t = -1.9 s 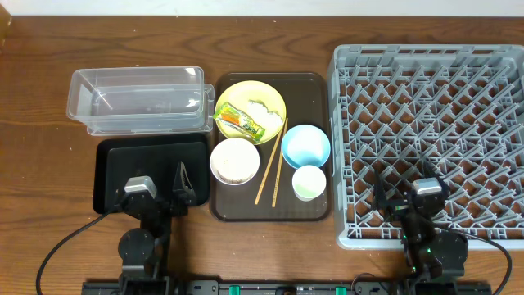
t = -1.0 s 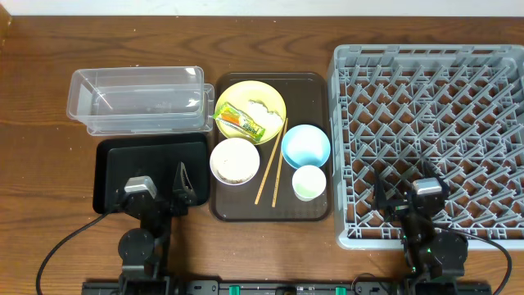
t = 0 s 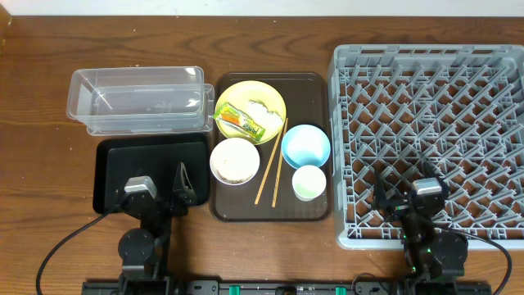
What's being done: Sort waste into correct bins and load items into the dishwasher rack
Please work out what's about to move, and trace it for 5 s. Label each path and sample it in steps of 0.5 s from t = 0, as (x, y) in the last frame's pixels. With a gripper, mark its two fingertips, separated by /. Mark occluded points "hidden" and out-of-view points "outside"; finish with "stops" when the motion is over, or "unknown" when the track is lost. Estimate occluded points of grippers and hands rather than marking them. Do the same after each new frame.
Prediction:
crumpled white napkin: (264, 114) (264, 114) (264, 114) (264, 114) (264, 114) (264, 114) (264, 114) (245, 113) (214, 112) (183, 111) hidden
robot's left gripper: (142, 171)/(181, 165) (146, 182)/(184, 175) (144, 179)/(184, 170) (157, 165)/(196, 155) (186, 97)/(222, 92) (240, 92)/(272, 93) (247, 106)/(269, 106) (252, 107)/(258, 107) (226, 82)/(227, 82) (157, 88)/(178, 81) (214, 111)/(235, 107)
robot's right gripper: (375, 171)/(420, 163) (383, 172)/(428, 169) (388, 162)/(434, 163) (388, 151)/(434, 151) stops

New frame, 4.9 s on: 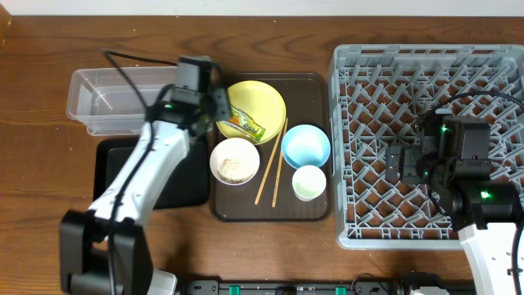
green and orange snack wrapper: (239, 121) (239, 121) (242, 125) (211, 117) (180, 109) (167, 103) stops
white bowl: (234, 161) (234, 161) (232, 166) (232, 166) (232, 166) (232, 166) (232, 166) (232, 165) (223, 164) (207, 163) (192, 163)
rice: (234, 168) (234, 168) (232, 173) (232, 173) (232, 173) (232, 173) (232, 173) (232, 172) (221, 173) (201, 175) (184, 177)
robot's left gripper: (207, 104)/(228, 100) (224, 126)/(243, 121) (231, 123)/(240, 121) (224, 99)/(225, 99) (151, 88)/(162, 80) (192, 110)/(207, 105) (249, 151)/(265, 153) (257, 167)/(262, 168) (255, 167)/(256, 167) (224, 149)/(225, 149) (197, 158)/(197, 158)

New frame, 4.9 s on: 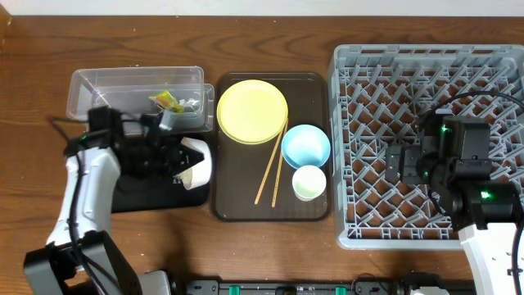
white bowl: (194, 163) (184, 161) (175, 159) (171, 154) (168, 148) (225, 157) (234, 160) (242, 162) stops
rice: (185, 176) (178, 181) (171, 185) stops
white cup: (309, 183) (309, 183) (309, 183) (309, 183) (309, 183) (309, 183) (309, 183) (309, 183) (304, 179) (298, 175) (296, 164)
robot's left gripper: (201, 157)/(202, 157) (174, 155)/(174, 155) (164, 150)/(164, 150) (159, 143)/(159, 143) (162, 142)/(161, 142) (236, 155)/(236, 155) (261, 171)/(262, 171) (256, 164)/(270, 168) (285, 169)/(300, 176) (294, 184)/(294, 184) (263, 120)/(264, 120)
robot's right gripper: (386, 152)/(433, 152) (386, 152)/(433, 152) (386, 152)/(433, 152) (386, 152)/(433, 152) (386, 152)/(432, 152) (386, 152)/(432, 152) (386, 151)/(433, 151) (386, 152)/(433, 152) (386, 152)/(433, 152) (386, 153)/(432, 153) (368, 140)/(410, 133)

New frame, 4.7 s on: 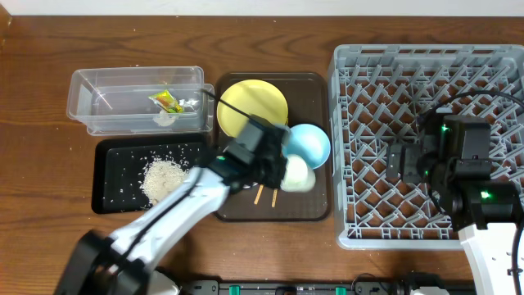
white cup: (296, 174) (297, 157) (298, 140) (303, 133) (307, 133) (307, 133) (313, 122) (379, 136) (421, 151) (428, 165) (431, 172)
robot's left gripper: (282, 164)/(283, 164) (269, 112)/(269, 112) (287, 131)/(287, 131) (296, 140)/(296, 140) (299, 138)/(299, 137) (299, 138)/(299, 138) (289, 133)/(294, 129) (248, 141)/(259, 139) (209, 154)/(223, 152) (206, 154)/(221, 152) (204, 154)/(224, 152)
robot's right gripper: (388, 148)/(435, 148) (337, 159)/(364, 139) (313, 158)/(324, 128) (306, 156)/(311, 121) (305, 154)/(308, 126) (305, 150)/(308, 126) (311, 135)/(321, 119) (372, 127)/(395, 122) (434, 161)/(461, 168) (430, 167)/(455, 175) (420, 167)/(454, 179)

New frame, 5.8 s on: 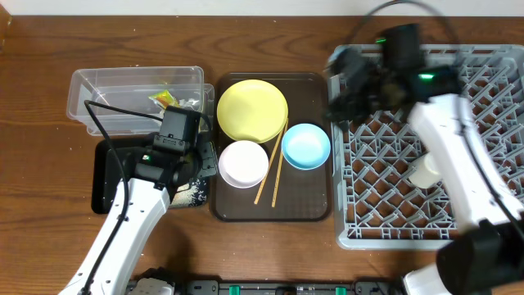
light blue bowl: (305, 147) (305, 147) (304, 150) (307, 135) (371, 79) (456, 51) (468, 56) (461, 66) (446, 77) hidden hidden
robot's left gripper: (191, 162)/(213, 157) (191, 162)/(213, 157) (191, 162)/(214, 157) (190, 162)/(214, 157) (190, 162)/(214, 158) (190, 162)/(214, 158) (190, 162)/(214, 158) (190, 162)/(214, 158) (190, 162)/(214, 158) (190, 163)/(214, 158) (176, 169)/(201, 163)
robot's right gripper: (318, 117)/(342, 91) (296, 146)/(312, 120) (314, 137)/(315, 135) (319, 118)/(319, 118) (407, 57)/(407, 57) (488, 45)/(488, 45) (480, 65)/(480, 65) (480, 69)/(480, 69) (454, 77)/(458, 76) (414, 81)/(446, 77) (302, 76)/(328, 69)

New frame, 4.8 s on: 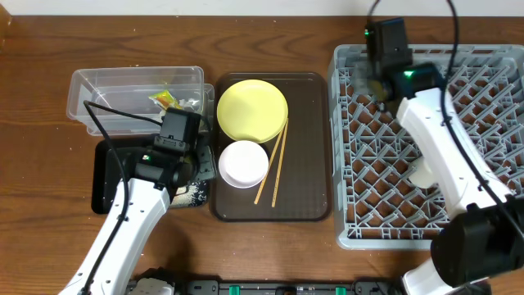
yellow plate: (252, 111) (252, 111) (254, 110) (278, 93) (356, 45) (405, 72) (380, 87) stops
white bowl: (243, 164) (243, 164) (243, 165) (243, 170) (243, 170) (243, 170) (243, 170) (243, 170) (243, 170) (247, 166) (273, 146)
robot's left gripper: (184, 167)/(208, 163) (171, 168)/(196, 162) (171, 168)/(196, 162) (171, 168)/(196, 162) (171, 168)/(196, 162) (171, 168)/(196, 162) (171, 168)/(196, 162) (170, 169)/(195, 162) (137, 188)/(161, 174) stops
robot's right gripper: (350, 72)/(380, 68) (279, 96)/(301, 88) (284, 108)/(287, 107) (309, 72)/(309, 72) (409, 26)/(409, 26) (432, 52)/(432, 52) (387, 67)/(401, 62) (351, 67)/(379, 57) (265, 142)/(285, 131) (263, 162)/(267, 160) (308, 127)/(308, 127)

